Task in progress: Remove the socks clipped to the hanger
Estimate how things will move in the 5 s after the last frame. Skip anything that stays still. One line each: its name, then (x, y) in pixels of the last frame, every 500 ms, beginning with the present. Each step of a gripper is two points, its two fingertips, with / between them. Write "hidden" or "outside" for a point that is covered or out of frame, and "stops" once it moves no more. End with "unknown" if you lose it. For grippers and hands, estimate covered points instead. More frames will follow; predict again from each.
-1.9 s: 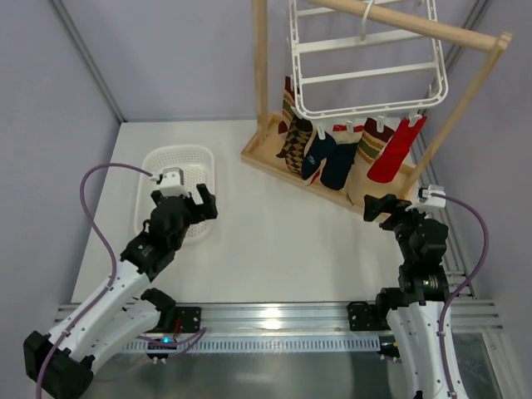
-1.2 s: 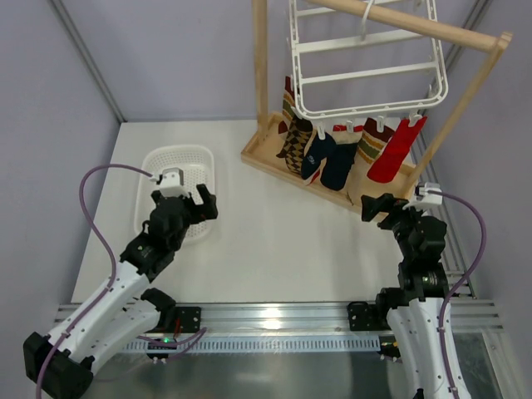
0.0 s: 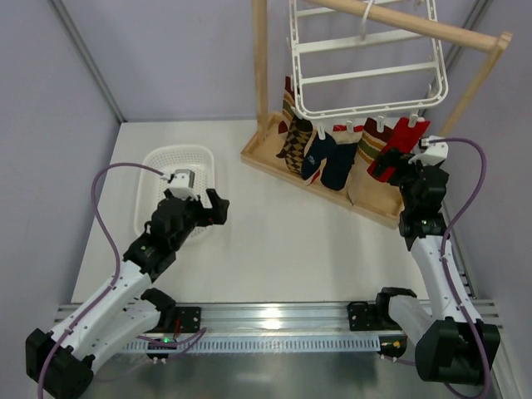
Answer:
red sock: (397, 147) (397, 141) (399, 140) (378, 149) (364, 157) (363, 159) (363, 160) (363, 160) (363, 161) (359, 163) (353, 164)
striped beige sock: (368, 158) (368, 158) (371, 156) (354, 160) (345, 157) (346, 155) (347, 155) (347, 155) (345, 155) stops
navy sock with red and beige cuff: (340, 158) (340, 158) (342, 159) (328, 157) (317, 150) (315, 149) (319, 151) (321, 153) (319, 153) (318, 152) (316, 150)
robot's left gripper: (200, 200)/(228, 201) (200, 200)/(228, 201) (207, 203)/(235, 206) (256, 205)/(283, 219) (303, 204)/(328, 226) (326, 201)/(349, 226) (339, 201)/(357, 219) (349, 206)/(349, 206) (340, 202)/(340, 202) (331, 205)/(331, 205) (329, 205)/(329, 205)
robot's right gripper: (379, 155)/(409, 160) (387, 157)/(392, 158) (384, 163)/(384, 163) (358, 173)/(358, 173) (345, 182)/(345, 182) (343, 184)/(343, 184) (342, 186)/(342, 186) (341, 189)/(341, 189) (340, 196)/(359, 189) (361, 173)/(384, 166) (357, 153)/(382, 146)

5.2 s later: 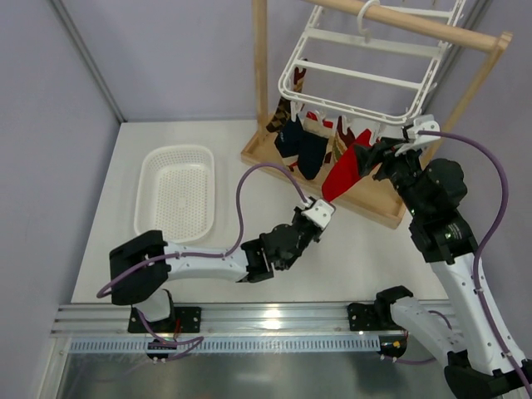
red sock: (350, 165) (350, 165) (346, 175) (327, 205) (306, 220) (224, 180) (189, 182) (188, 190) (194, 194) stops
robot's left gripper: (327, 204)/(327, 204) (325, 205)/(326, 205) (325, 205)/(325, 206) (325, 206)/(325, 206) (295, 210)/(295, 210) (217, 166)/(217, 166) (176, 163)/(176, 163) (162, 179)/(188, 166) (181, 183)/(211, 177) (234, 193)/(263, 198) (262, 195)/(290, 203)
robot's right gripper: (356, 144)/(381, 138) (365, 136)/(390, 132) (361, 132)/(375, 127) (369, 127)/(373, 126) (358, 148)/(386, 143) (351, 190)/(375, 191) (349, 200)/(371, 202) (348, 199)/(370, 201) (349, 195)/(371, 195) (346, 168)/(368, 164) (344, 156)/(352, 154)

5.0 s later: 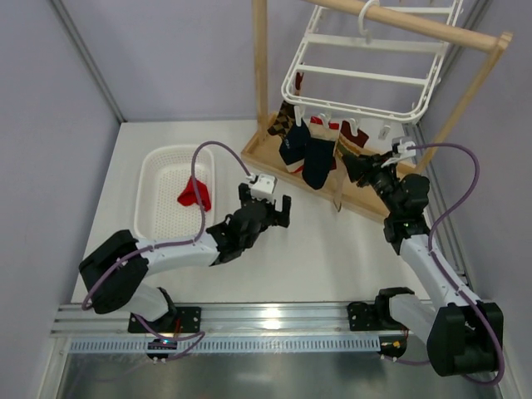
striped beige sock: (349, 155) (350, 159) (351, 162) (352, 161) (343, 162) (338, 159) (334, 159) stops
navy sock with red and beige cuff: (320, 153) (319, 154) (318, 155) (324, 155) (318, 152) (321, 154) (318, 153) (320, 151) (318, 152) (316, 153) (334, 154)
robot's left gripper: (262, 195)/(290, 203) (292, 198)/(321, 211) (315, 191)/(346, 205) (330, 198)/(331, 199) (322, 208)/(322, 208) (316, 205)/(316, 205) (312, 207)/(312, 207) (310, 208)/(310, 208) (310, 208)/(310, 208) (310, 209)/(310, 209) (304, 208)/(304, 209)
robot's right gripper: (344, 156)/(352, 154) (352, 154)/(352, 154) (349, 163)/(350, 163) (346, 168)/(346, 167) (342, 181)/(360, 175) (344, 164)/(364, 156) (343, 136)/(364, 127) (341, 130)/(363, 122) (343, 120)/(355, 115) (349, 117)/(353, 115) (342, 129)/(367, 121)

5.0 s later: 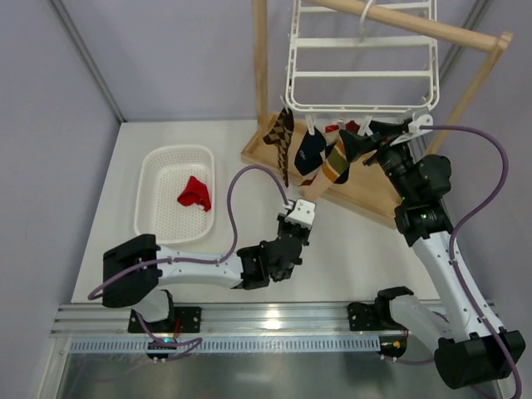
striped beige sock: (333, 161) (327, 161) (324, 160) (322, 160) (322, 159) (323, 158) (321, 160) (319, 160) stops
navy sock with red and beige cuff: (335, 155) (315, 152) (311, 149) (310, 146) (306, 146) (303, 150) (306, 142) (299, 150) (290, 147) (296, 141) (298, 140)
robot's left gripper: (304, 208)/(304, 209) (299, 209)/(300, 209) (298, 210)/(299, 210) (301, 213)/(301, 213) (302, 215)/(303, 215) (304, 218)/(305, 218) (302, 219)/(302, 219) stops
robot's right gripper: (342, 129)/(367, 121) (353, 128)/(377, 122) (342, 127)/(360, 120) (336, 125)/(352, 119) (336, 119)/(344, 115) (334, 116)/(338, 113) (334, 119)/(347, 112) (327, 121)/(344, 114) (319, 118)/(334, 109) (315, 132)/(332, 121) (321, 129)/(343, 120)

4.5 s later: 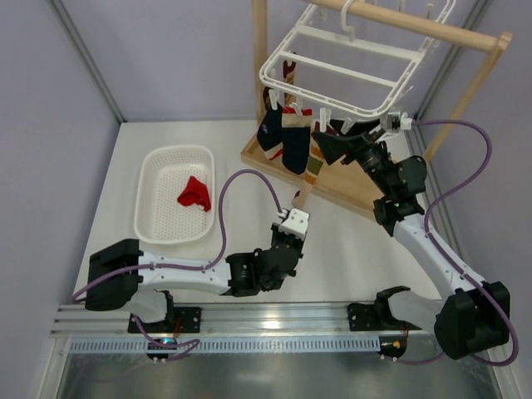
striped beige sock: (315, 162) (317, 162) (319, 163) (314, 175) (299, 212) (285, 243) (254, 221) (193, 184) (170, 194) (166, 217) (166, 217)
navy sock with red and beige cuff: (296, 141) (298, 140) (300, 139) (296, 143) (292, 144) (291, 145) (298, 143) (301, 145) (307, 145) stops
white clip hanger: (356, 52) (356, 51) (356, 50) (350, 46) (343, 45) (337, 43) stops
robot's left gripper: (300, 222)/(300, 222) (301, 223)/(301, 223) (303, 226)/(303, 226) (304, 229)/(305, 229) (306, 232)/(306, 232) (300, 230)/(301, 230) (263, 200)/(263, 200) (178, 160)/(178, 160) (173, 183)/(173, 183) (157, 196)/(180, 181) (156, 201)/(181, 186)
robot's right gripper: (314, 131)/(330, 120) (321, 130)/(343, 121) (314, 118)/(337, 111) (316, 111)/(327, 107) (317, 110)/(321, 109) (317, 126)/(337, 121) (336, 166)/(358, 164) (332, 209)/(350, 210) (328, 206)/(346, 206) (326, 207)/(343, 206) (324, 209)/(341, 208)

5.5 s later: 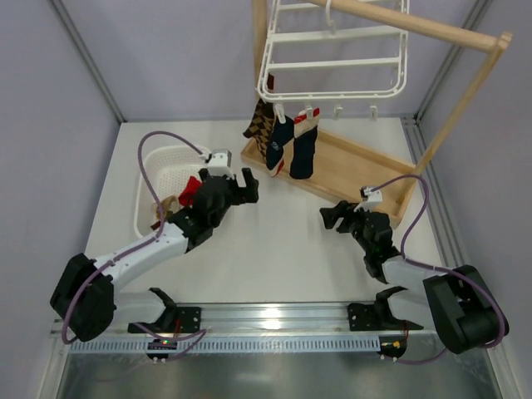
navy sock with red and beige cuff: (304, 145) (304, 144) (303, 145) (307, 150) (310, 154) (309, 158) (308, 157) (315, 155) (317, 155) stops
robot's left gripper: (228, 180)/(256, 180) (263, 165)/(290, 171) (280, 165)/(307, 171) (304, 165)/(305, 166) (316, 178)/(317, 178) (303, 186)/(304, 186) (303, 191)/(303, 191) (309, 196)/(309, 196) (312, 198)/(312, 199) (315, 200)/(315, 200) (318, 202)/(318, 202)
robot's right gripper: (321, 208)/(338, 208) (321, 207)/(337, 206) (320, 208)/(336, 207) (323, 203)/(339, 202) (327, 202)/(344, 199) (322, 194)/(339, 188) (331, 150)/(352, 142) (316, 132)/(340, 124) (309, 114)/(337, 109) (307, 112)/(337, 107) (303, 119)/(332, 114)

